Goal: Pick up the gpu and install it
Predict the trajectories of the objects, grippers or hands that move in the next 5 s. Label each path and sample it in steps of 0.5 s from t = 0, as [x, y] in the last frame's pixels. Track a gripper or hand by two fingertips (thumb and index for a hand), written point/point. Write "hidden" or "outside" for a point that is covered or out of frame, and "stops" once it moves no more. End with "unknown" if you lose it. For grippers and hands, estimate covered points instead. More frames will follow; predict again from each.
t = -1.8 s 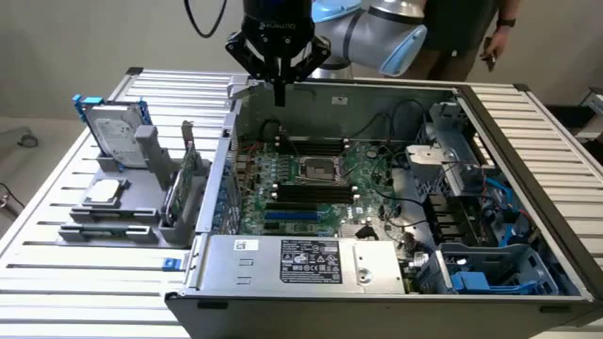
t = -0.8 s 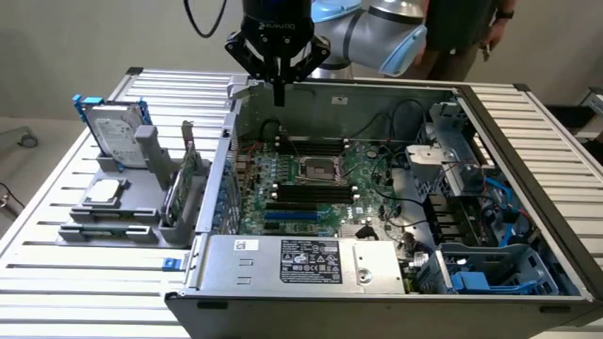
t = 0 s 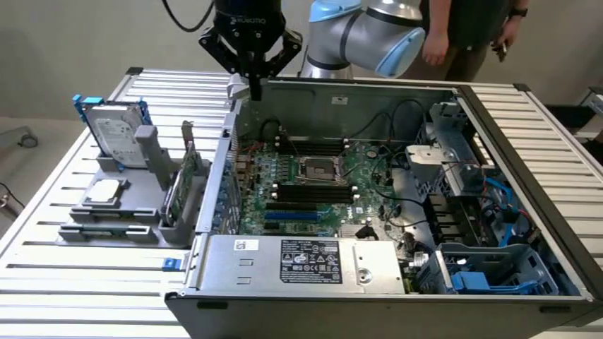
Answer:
human hand on the left: [444, 59]/[436, 66] [438, 59]/[430, 65] [432, 58]/[423, 64] outside outside outside outside outside outside outside outside
human hand on the right: [494, 48]/[501, 56] [492, 47]/[498, 54] [491, 45]/[496, 52] [487, 47]/[492, 54] [482, 48]/[488, 56] [481, 50]/[487, 58] [481, 52]/[487, 60] [480, 52]/[487, 61] [480, 52]/[487, 61] [480, 52]/[487, 61] [486, 51]/[491, 60]
gripper: [257, 97]/[257, 97] [242, 97]/[242, 97] [227, 100]/[227, 100] [212, 104]/[212, 104] [198, 108]/[197, 108] [188, 112]/[188, 112] [183, 116]/[183, 116] [174, 119]/[174, 119] [170, 121]/[170, 121] stops

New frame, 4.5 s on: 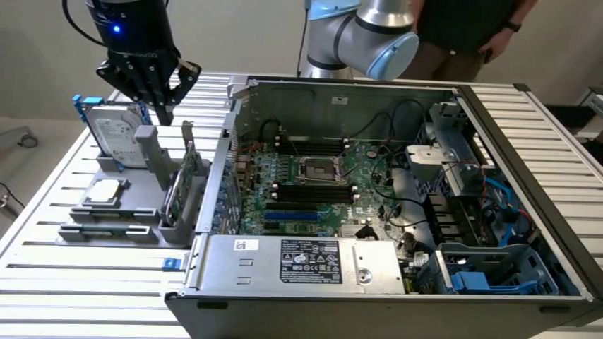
human hand on the left: outside outside outside outside [468, 65]/[459, 72] [463, 64]/[454, 71] [461, 62]/[452, 69] [462, 61]/[453, 67] [458, 59]/[450, 66] [455, 58]/[446, 65] [451, 58]/[442, 63]
human hand on the right: [480, 52]/[487, 61] [486, 51]/[491, 60] [492, 50]/[495, 59] [498, 49]/[500, 58] [501, 48]/[502, 56] [499, 45]/[501, 52] [497, 43]/[500, 50] [496, 42]/[498, 49] stops
gripper: [168, 122]/[167, 122] [167, 122]/[166, 122] [173, 124]/[159, 123] [174, 132]/[156, 131] [173, 142]/[154, 141] [171, 151]/[152, 150] [171, 159]/[152, 159] [172, 164]/[153, 164] [175, 169]/[157, 169] [179, 173]/[160, 173] [181, 176]/[163, 176]

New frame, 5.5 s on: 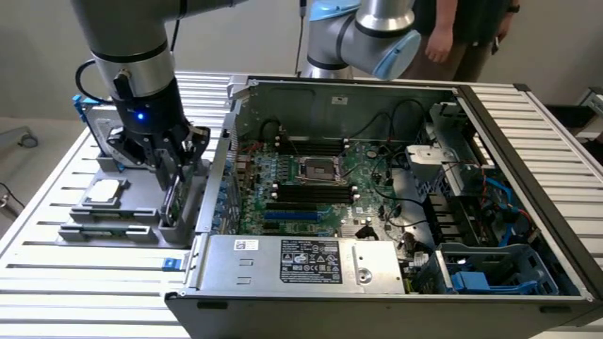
human hand on the left: [447, 57]/[438, 62] [443, 60]/[434, 66] [439, 64]/[430, 70] [435, 68]/[426, 75] outside outside outside outside outside outside [533, 45]/[522, 52]
human hand on the right: [494, 39]/[496, 46] [492, 37]/[493, 44] [490, 35]/[491, 43] [488, 34]/[489, 41] outside outside outside outside outside outside [520, 51]/[524, 58]

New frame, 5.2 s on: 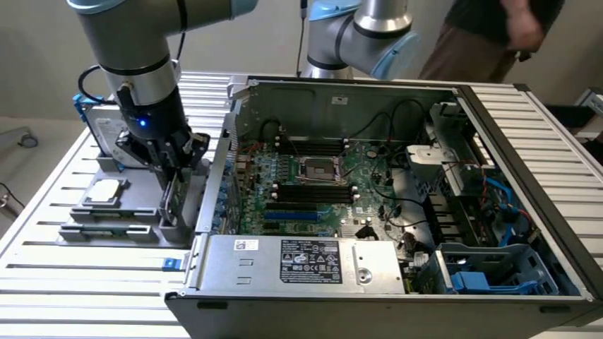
graphics card with metal bracket: [179, 178] [176, 169] [174, 160] [171, 152] [180, 147] [190, 142] [201, 135] [213, 129] [224, 123] [237, 118] [258, 122]
human hand on the left: [533, 45]/[522, 52] [461, 56]/[452, 64] [417, 62]/[411, 71] outside outside outside outside outside outside outside outside
human hand on the right: [520, 51]/[524, 58] [492, 49]/[494, 58] [473, 47]/[474, 56] [465, 43]/[469, 53] [466, 49]/[469, 60] [466, 51]/[467, 64] [465, 51]/[465, 63] [464, 50]/[463, 61] [463, 49]/[461, 60] [460, 49]/[456, 59] [445, 53]/[442, 62]
gripper: [182, 179]/[172, 178] [179, 169]/[168, 169] [175, 160]/[165, 159] [176, 150]/[164, 150] [185, 144]/[173, 144] [195, 136]/[183, 136] [203, 127]/[191, 127] [215, 117]/[201, 116] [230, 107]/[216, 106] [248, 102]/[234, 102] [266, 103]/[253, 102]

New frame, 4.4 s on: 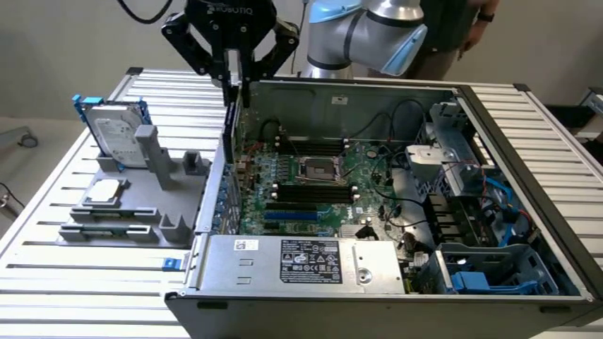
graphics card with metal bracket: [233, 118] [254, 121] [275, 125] [296, 128] [316, 130] [329, 130] stops
human hand on the left: outside outside outside outside [260, 50]/[251, 60] [234, 45]/[227, 53] [148, 42]/[140, 51] [88, 40]/[79, 51] outside outside outside
human hand on the right: [463, 48]/[459, 58] [448, 52]/[444, 61] [433, 56]/[430, 64] [419, 60]/[416, 67] outside outside outside [136, 81]/[143, 89] [41, 121]/[35, 133] outside outside
gripper: [244, 102]/[230, 102] [263, 103]/[249, 102] [281, 106]/[268, 105] [300, 110]/[287, 109] [319, 112]/[306, 112] [332, 112]/[319, 112] stops

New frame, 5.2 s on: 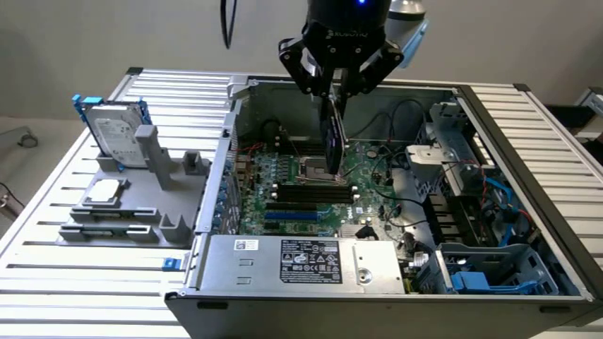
graphics card with metal bracket: [332, 130] [330, 131] [329, 131] [328, 131] [326, 132] [325, 132] [323, 132] [321, 133] [319, 134] stops
gripper: [335, 114]/[322, 115] [334, 116]/[321, 117] [332, 117]/[321, 119] [331, 118]/[320, 121] [330, 120]/[319, 123] [329, 121]/[318, 125] [327, 123]/[318, 127] [326, 124]/[317, 129] [325, 126]/[317, 132] stops

